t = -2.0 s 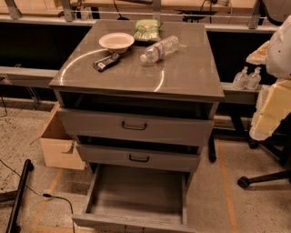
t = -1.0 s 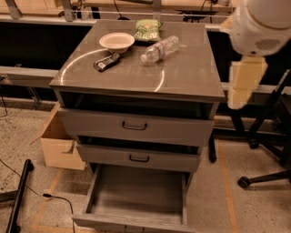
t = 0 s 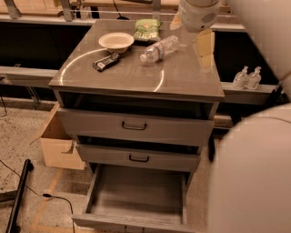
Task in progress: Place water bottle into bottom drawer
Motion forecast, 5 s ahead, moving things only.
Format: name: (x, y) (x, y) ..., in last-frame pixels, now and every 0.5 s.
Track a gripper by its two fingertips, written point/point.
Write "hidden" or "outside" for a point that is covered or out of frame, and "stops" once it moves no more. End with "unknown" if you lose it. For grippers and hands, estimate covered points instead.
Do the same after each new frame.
robot gripper with yellow fingers: (171, 28)/(207, 71) (168, 28)/(203, 69) (168, 21)/(202, 65) (172, 2)/(203, 49) (173, 1)/(198, 50) (165, 3)/(188, 54) (154, 7)/(179, 54) (149, 15)/(176, 59) (142, 24)/(173, 63) (142, 29)/(176, 63) (140, 35)/(176, 63)

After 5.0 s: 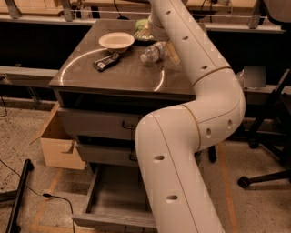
clear plastic water bottle: (160, 49) (161, 50) (162, 51) (164, 51) (166, 48) (164, 44) (159, 42) (156, 42) (151, 40) (154, 21) (160, 9)
robot gripper with yellow fingers: (140, 35)/(176, 63) (142, 41)/(173, 64) (150, 51)/(170, 64) (153, 51)/(170, 62) (155, 46)/(171, 59) (154, 42)/(170, 56) (147, 40)/(165, 54) (144, 39)/(162, 54) (138, 37)/(158, 51) (138, 21)/(160, 37) (145, 5)/(166, 26)

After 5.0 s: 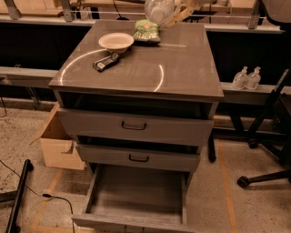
clear plastic water bottle: (160, 9) (151, 37) (142, 65) (136, 91) (134, 121) (131, 153) (126, 182) (127, 192) (128, 190) (129, 187) (130, 183)
robot gripper with yellow fingers: (145, 5)/(166, 26) (136, 32)/(158, 53) (126, 60)/(149, 81) (120, 85)/(143, 106) (120, 117)/(141, 139) (118, 153)/(137, 174) (114, 184)/(131, 202) (115, 194)/(132, 210) (118, 192)/(132, 208) (120, 190)/(132, 204) (121, 185)/(132, 198)

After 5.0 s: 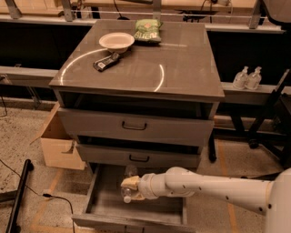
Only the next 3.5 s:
clear plastic water bottle: (130, 183) (130, 194) (131, 194) (132, 191) (134, 189) (130, 197) (127, 198) (127, 198)
robot gripper with yellow fingers: (121, 185)/(132, 198) (123, 194)/(132, 208) (124, 194)/(132, 208) (125, 189)/(132, 203) (126, 186)/(134, 202) (126, 184)/(137, 203) (133, 188)/(139, 198) (133, 201)/(137, 206)

